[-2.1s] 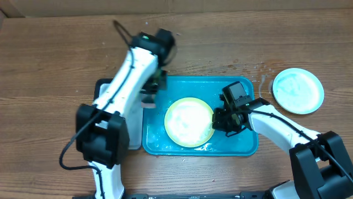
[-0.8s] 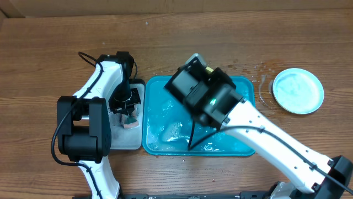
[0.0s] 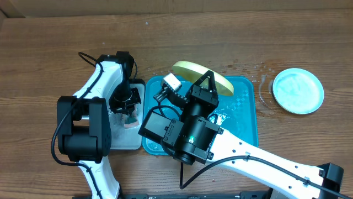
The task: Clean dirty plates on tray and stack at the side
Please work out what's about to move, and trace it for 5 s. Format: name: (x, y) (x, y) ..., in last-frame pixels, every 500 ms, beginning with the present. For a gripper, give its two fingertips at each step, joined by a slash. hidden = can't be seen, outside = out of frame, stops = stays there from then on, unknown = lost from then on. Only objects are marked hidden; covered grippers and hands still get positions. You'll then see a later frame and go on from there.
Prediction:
yellow plate: (203, 78) (202, 78) (202, 77) (202, 77) (202, 77) (203, 86) (204, 96) (233, 92) (281, 80) (305, 83) (302, 90)
robot's right gripper: (213, 75)/(213, 75) (212, 74)/(212, 74) (212, 74)/(212, 74) (212, 74)/(212, 74) (212, 74)/(212, 74) (208, 77)/(208, 77) (223, 91)/(223, 91) (242, 93)/(242, 93) (295, 89)/(295, 89) (330, 104)/(330, 105) (317, 108)/(319, 112)

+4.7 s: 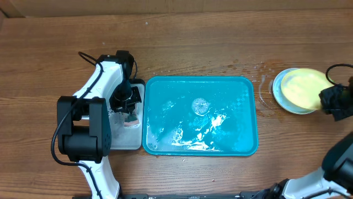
yellow plate: (308, 89) (298, 91) (298, 91) (298, 91) (298, 91) (298, 91) (298, 91) (298, 91) (298, 91) (298, 91) hidden
green and pink sponge: (130, 116) (130, 116) (126, 114) (123, 113) (120, 112) stops
robot's left gripper: (130, 113)/(130, 113) (130, 113)/(130, 113) (129, 113)/(129, 113) (107, 111)/(131, 106) (101, 94)/(130, 88) (72, 99)/(110, 91) (42, 153)/(85, 142) (46, 162)/(88, 152) stops
robot's right gripper: (323, 109)/(323, 109) (305, 101)/(310, 107) (270, 92)/(276, 96) (233, 94)/(240, 96) (212, 98)/(238, 96) (223, 82)/(254, 76) (236, 83)/(270, 74) (233, 85)/(266, 77) (232, 85)/(266, 77) (232, 85)/(266, 77) (237, 59)/(273, 51)

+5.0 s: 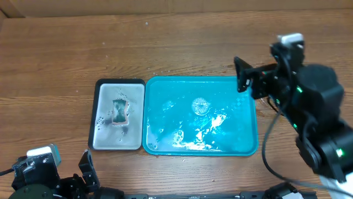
robot's left gripper: (47, 162)/(89, 152) (47, 161)/(89, 152) (47, 161)/(89, 152) (47, 161)/(89, 152) (47, 161)/(89, 152) (47, 161)/(89, 152) (47, 161)/(89, 152) (47, 161)/(89, 152) (47, 162)/(89, 152) (56, 137)/(93, 126) (79, 118)/(109, 112)
robot's right gripper: (237, 59)/(273, 51) (259, 92)/(293, 85) (254, 107)/(284, 99) (254, 111)/(281, 106) (258, 111)/(282, 112) (256, 112)/(284, 111) stops

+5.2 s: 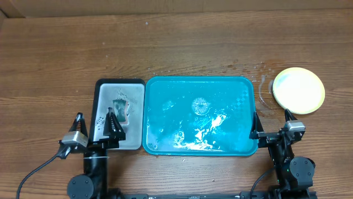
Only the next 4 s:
robot's left gripper: (82, 113)/(110, 108) (87, 114)/(113, 108) (95, 121)/(120, 114) stops

